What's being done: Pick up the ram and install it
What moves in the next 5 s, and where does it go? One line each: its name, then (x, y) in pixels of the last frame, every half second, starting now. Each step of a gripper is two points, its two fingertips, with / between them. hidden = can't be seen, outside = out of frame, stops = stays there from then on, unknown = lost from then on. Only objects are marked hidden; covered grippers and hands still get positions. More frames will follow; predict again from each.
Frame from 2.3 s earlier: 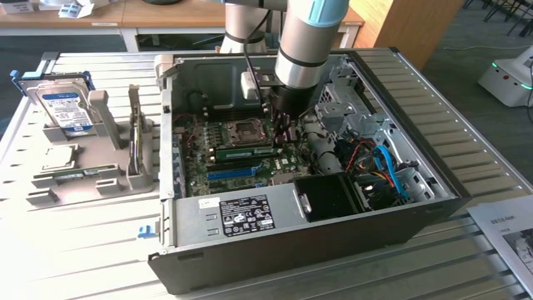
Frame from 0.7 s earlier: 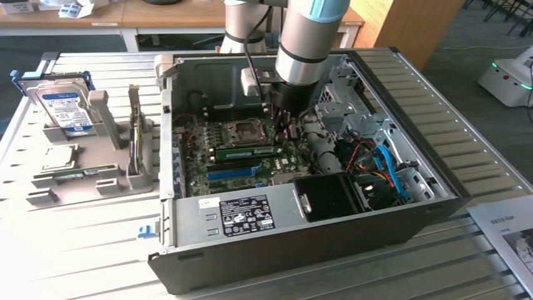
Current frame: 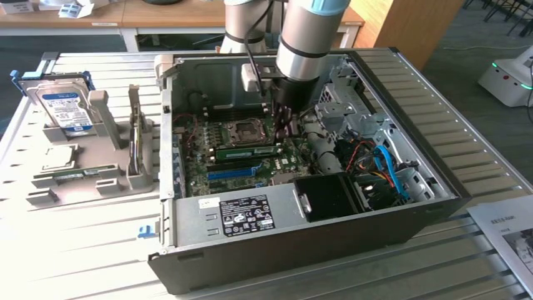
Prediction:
black robot gripper: (277, 141)/(276, 137) (277, 140)/(276, 136) (276, 139)/(275, 136) (274, 139)/(273, 136) (261, 141)/(260, 138) (247, 143)/(247, 140) (245, 144)/(245, 140) (244, 144)/(243, 141) (242, 145)/(241, 141) stops

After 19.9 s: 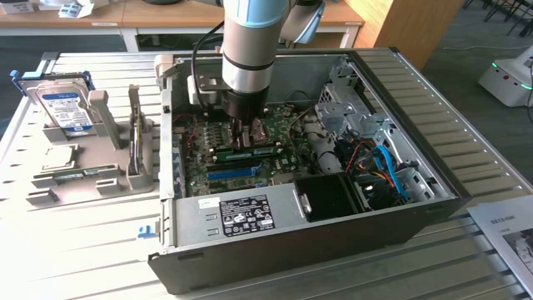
black robot gripper: (237, 152)/(236, 148) (237, 150)/(236, 146) (237, 148)/(236, 144) (237, 146)/(236, 142) (237, 143)/(236, 139) (237, 139)/(236, 136) (237, 136)/(236, 133) (236, 133)/(236, 129) (236, 129)/(235, 126) (236, 125)/(235, 122) (236, 121)/(235, 118)

